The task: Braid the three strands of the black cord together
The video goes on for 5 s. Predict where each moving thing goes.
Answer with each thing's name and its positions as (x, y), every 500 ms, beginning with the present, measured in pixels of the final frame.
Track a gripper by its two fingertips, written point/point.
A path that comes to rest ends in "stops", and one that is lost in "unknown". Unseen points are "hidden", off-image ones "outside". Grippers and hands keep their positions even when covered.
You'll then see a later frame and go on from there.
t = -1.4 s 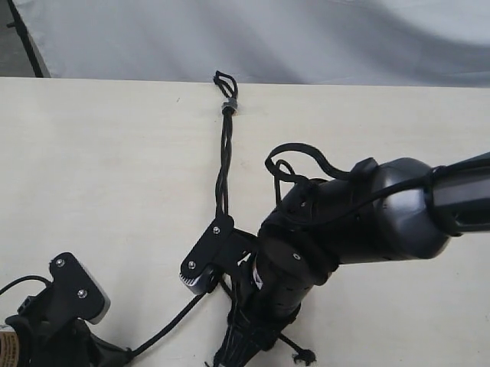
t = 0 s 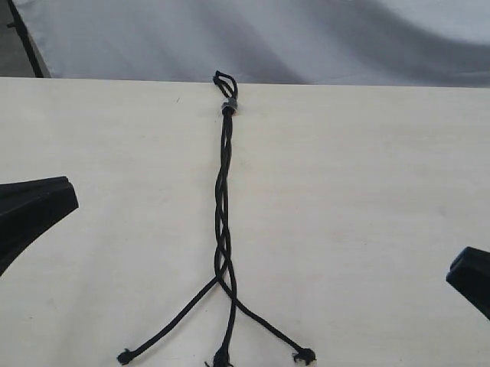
robot's left gripper: (83, 197)/(84, 198) outside outside outside stops
robot's right gripper: (447, 261)/(447, 260) (451, 260)/(451, 260) (451, 260)/(451, 260) (451, 260)/(451, 260) (451, 260)/(451, 260) (445, 264)/(445, 264) (402, 310)/(402, 310) outside outside outside outside

